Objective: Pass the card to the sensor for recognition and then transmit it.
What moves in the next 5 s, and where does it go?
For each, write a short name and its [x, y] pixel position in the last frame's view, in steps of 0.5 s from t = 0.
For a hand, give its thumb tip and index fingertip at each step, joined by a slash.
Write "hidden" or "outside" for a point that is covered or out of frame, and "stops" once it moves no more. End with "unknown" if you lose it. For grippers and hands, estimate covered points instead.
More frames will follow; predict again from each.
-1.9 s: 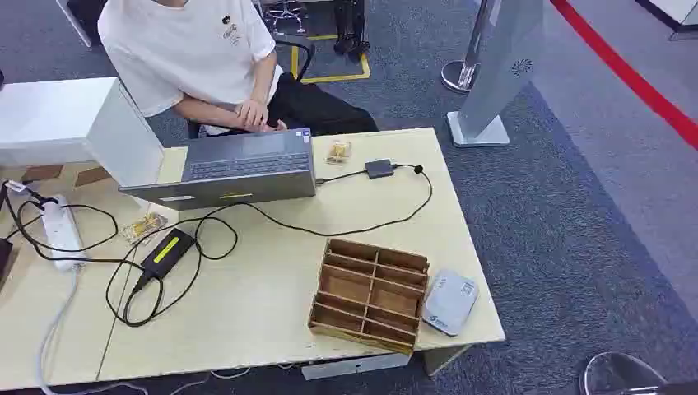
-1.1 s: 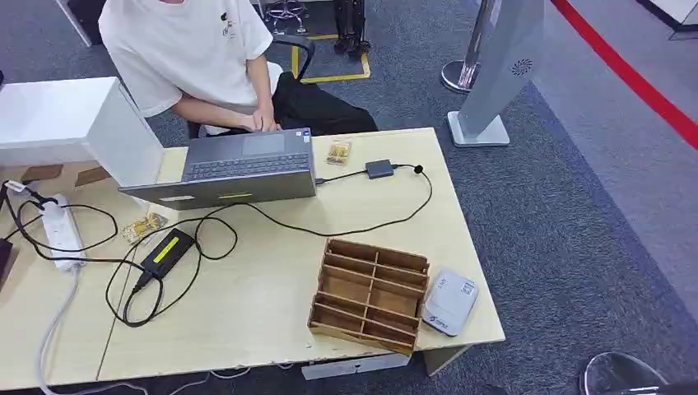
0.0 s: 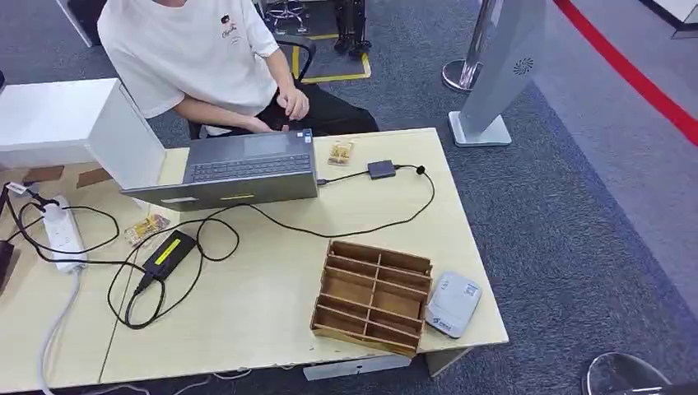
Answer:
yellow printed card: [339, 152] [340, 153] [360, 148] [379, 143] [400, 140] [428, 142] [429, 115] [425, 86] [435, 72] [421, 104] [432, 182]
robot hand: outside outside outside outside [516, 227]/[522, 187] [465, 161]/[467, 114] [435, 116]/[433, 48] [435, 91]/[434, 48] [443, 77]/[443, 64] [428, 109]/[431, 97] [434, 187]/[434, 177]
human hand on the left: [268, 128]/[275, 134] [263, 129]/[268, 136] [257, 129]/[262, 137] [251, 130]/[256, 138] [246, 130]/[250, 139] [242, 131]/[245, 139] [238, 131]/[241, 140] [237, 131]/[241, 140] [238, 131]/[241, 140] [238, 131]/[241, 140] [261, 115]/[269, 132]
human hand on the right: [280, 100]/[288, 116] [334, 141]/[346, 147] [348, 136]/[362, 143] [362, 132]/[378, 139] [381, 130]/[397, 137] [422, 134]/[430, 146] [435, 106]/[432, 123] [437, 79]/[427, 99] [440, 69]/[434, 87] [412, 71]/[398, 81] [257, 112]/[262, 129]

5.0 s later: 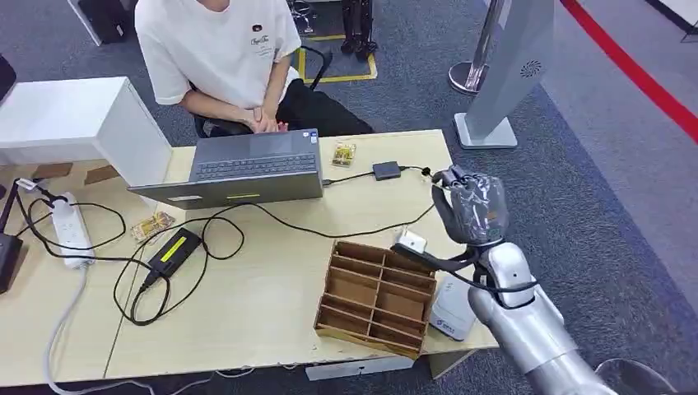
yellow printed card: [432, 182] [427, 216] [436, 242] [443, 256] [444, 256] [444, 251] [442, 239] [412, 132] [390, 98] [379, 87] [368, 91]
robot hand: [434, 187]/[434, 177] [428, 223]/[426, 213] [431, 245]/[430, 235] [434, 257]/[434, 247] [435, 257]/[435, 247] [436, 253]/[435, 243] [435, 241]/[435, 231] [417, 138]/[417, 127] [395, 105]/[396, 92] [383, 94]/[384, 80] [376, 111]/[374, 50]
human hand on the left: [261, 115]/[269, 132] [272, 119]/[280, 130] [275, 121]/[282, 131] [275, 121]/[282, 132] [284, 114]/[292, 125] [300, 101]/[309, 112] [330, 103]/[339, 119] [398, 126]/[410, 170] [382, 82]/[392, 114] [371, 77]/[381, 96] [357, 92]/[351, 105]
human hand on the right: [257, 112]/[262, 129] [274, 118]/[282, 130] [278, 120]/[286, 131] [278, 120]/[287, 131] [288, 117]/[295, 129] [304, 113]/[309, 127] [329, 106]/[334, 122] [357, 104]/[362, 119] [349, 118]/[357, 133] [347, 127]/[354, 142] [348, 122]/[350, 139]

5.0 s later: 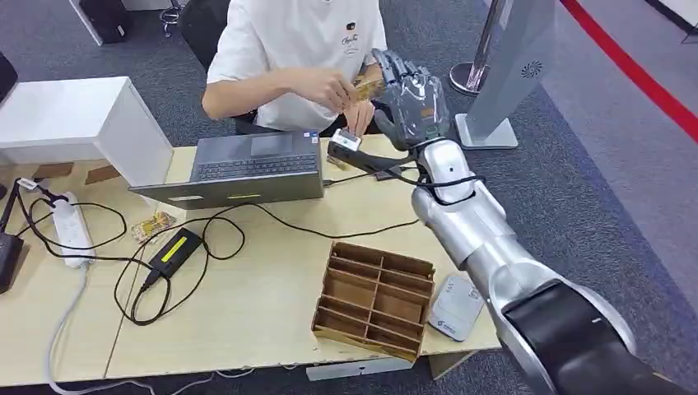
yellow printed card: [368, 91] [324, 124] [321, 169] [340, 321] [350, 319] [347, 318] [342, 317] [334, 313] stops
yellow printed card: [340, 154] [341, 125] [372, 177] [407, 257] [411, 289] [399, 316] [399, 314] [393, 311] stops
wooden compartment organizer: [373, 301] [373, 301] [373, 301] [375, 294] [375, 278] [374, 278] [371, 277] [364, 275] stops
robot hand: [376, 111]/[374, 50] [381, 130]/[380, 60] [399, 154]/[399, 88] [416, 183]/[422, 129] [423, 188]/[429, 136] [424, 192]/[428, 140] [423, 208]/[425, 159] [433, 243]/[436, 196] [446, 291]/[445, 236] [435, 337]/[432, 273] [399, 365]/[399, 297]
human hand on the left: [357, 92]/[351, 105] [327, 121]/[321, 131] [314, 159]/[312, 170] [340, 313]/[338, 327] [354, 316]/[347, 331] [353, 306]/[344, 323] [346, 249]/[338, 265] [346, 150]/[345, 170] [357, 94]/[361, 115] [355, 105]/[356, 121] [344, 110]/[348, 125]
human hand on the right: [348, 122]/[350, 139] [349, 118]/[352, 128] [385, 166]/[383, 177] [409, 245]/[416, 258] [418, 278]/[420, 295] [408, 303]/[405, 318] [401, 242]/[416, 263] [386, 158]/[395, 184] [360, 100]/[368, 125] [341, 98]/[354, 121] [336, 102]/[350, 123]

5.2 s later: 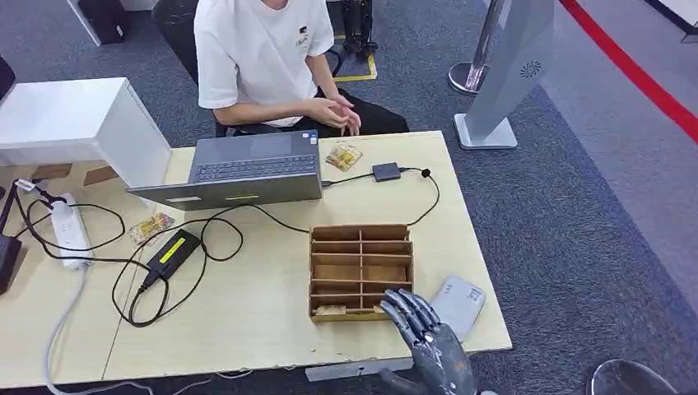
robot hand: [383, 373]/[383, 303] [357, 361]/[341, 313] [368, 334]/[358, 284] [379, 330]/[372, 278] [390, 331]/[386, 279] [400, 329]/[396, 276] [405, 324]/[400, 271] [406, 323]/[402, 270] [399, 325]/[397, 272] [387, 329]/[387, 275] [377, 329]/[376, 276]

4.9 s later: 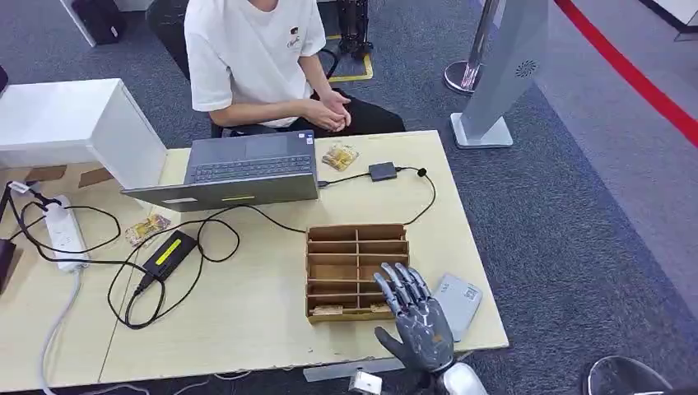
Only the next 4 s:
yellow printed card: [386, 309] [386, 309] [386, 309] [396, 312] [403, 324] [406, 324] [404, 307] [394, 280] [395, 179]
wooden compartment organizer: [358, 273] [358, 273] [358, 273] [362, 279] [371, 290] [375, 295] stops
robot hand: [377, 330]/[376, 275] [375, 325]/[371, 281] [381, 318]/[377, 301] [391, 315]/[386, 308] [397, 328]/[393, 319] [406, 325]/[400, 317] [410, 293]/[408, 283] [398, 264]/[395, 254] [398, 175]/[393, 165]
human hand on the left: [338, 113]/[342, 125] [338, 113]/[343, 125] [338, 112]/[344, 124] [339, 112]/[345, 124] [340, 110]/[345, 123] [341, 108]/[347, 120] [363, 115]/[369, 134] [370, 210]/[343, 240] [392, 169]/[405, 207]
human hand on the right: [349, 100]/[347, 122] [350, 101]/[347, 122] [350, 102]/[347, 122] [351, 102]/[348, 122] [349, 100]/[347, 119] [352, 96]/[350, 117] [352, 104]/[365, 120] [354, 118]/[356, 132] [354, 118]/[356, 133]

